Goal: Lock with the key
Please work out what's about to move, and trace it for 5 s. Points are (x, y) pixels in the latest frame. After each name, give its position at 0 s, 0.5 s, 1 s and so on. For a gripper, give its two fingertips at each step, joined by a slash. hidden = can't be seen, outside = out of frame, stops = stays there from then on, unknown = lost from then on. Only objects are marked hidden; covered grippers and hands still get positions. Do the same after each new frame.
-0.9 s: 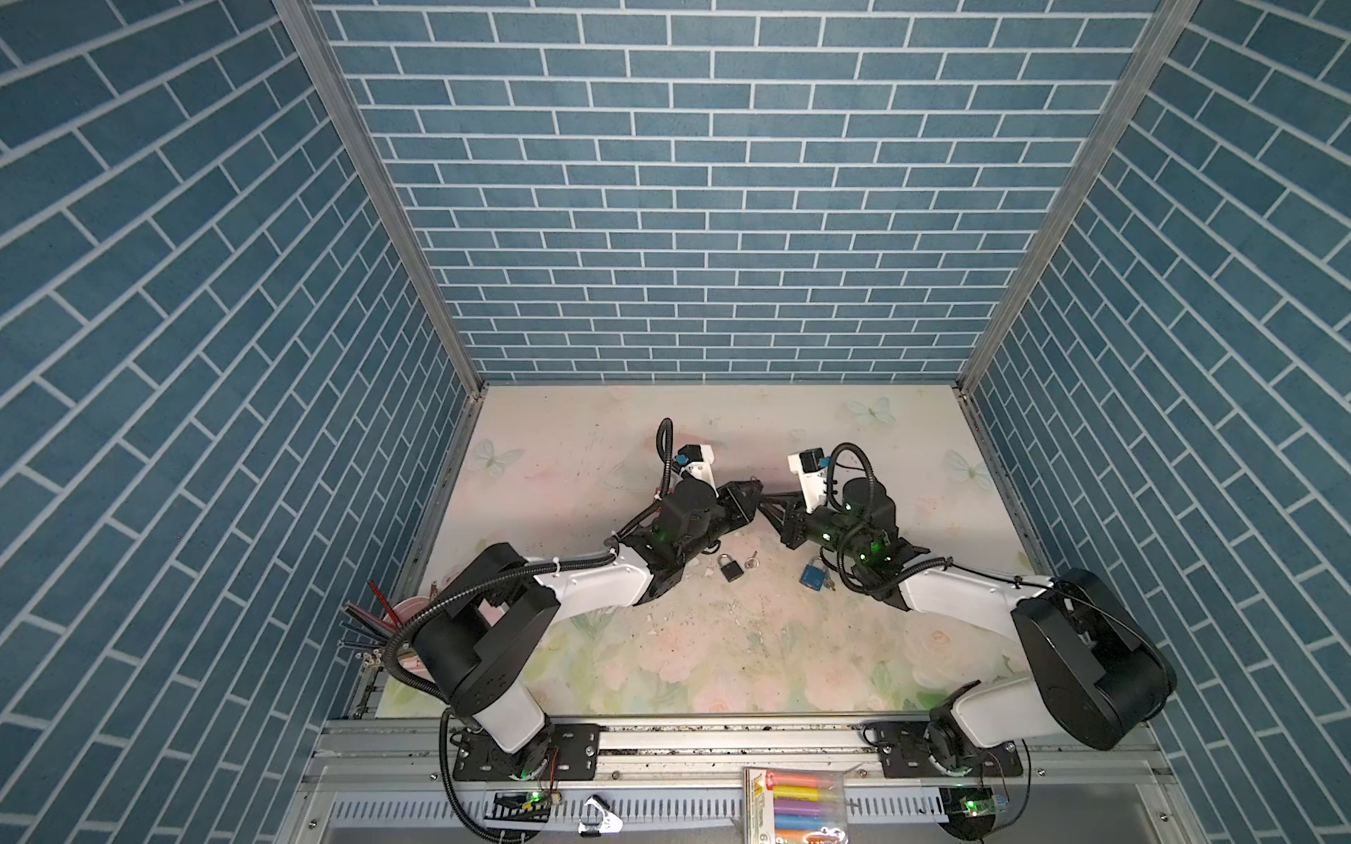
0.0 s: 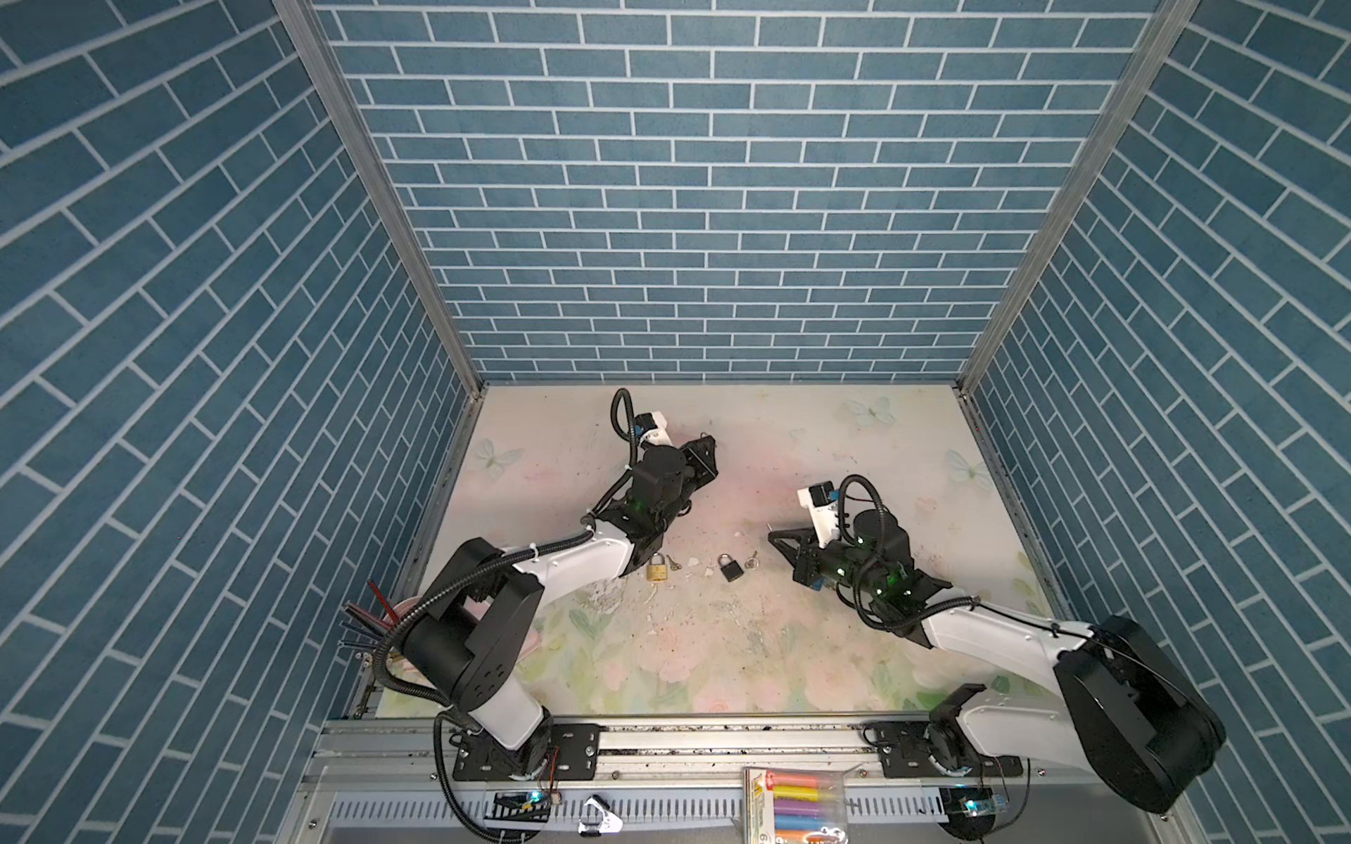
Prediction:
robot's left gripper: (705, 444)/(712, 439) (798, 482)/(809, 483) (801, 518)/(811, 520) (798, 507)/(808, 508) (793, 501)/(813, 504) (745, 445)/(768, 446) (655, 452)/(687, 454) (630, 453)/(662, 453) (615, 450)/(654, 449) (468, 517)/(516, 492) (508, 513)/(554, 502)
robot's right gripper: (771, 535)/(771, 535) (845, 518)/(845, 518) (839, 533)/(839, 533) (837, 534)/(837, 534) (836, 538)/(836, 538) (832, 517)/(832, 517) (827, 506)/(827, 506) (814, 509)/(816, 510) (814, 496)/(824, 499) (898, 470)/(931, 477) (917, 494)/(950, 502)

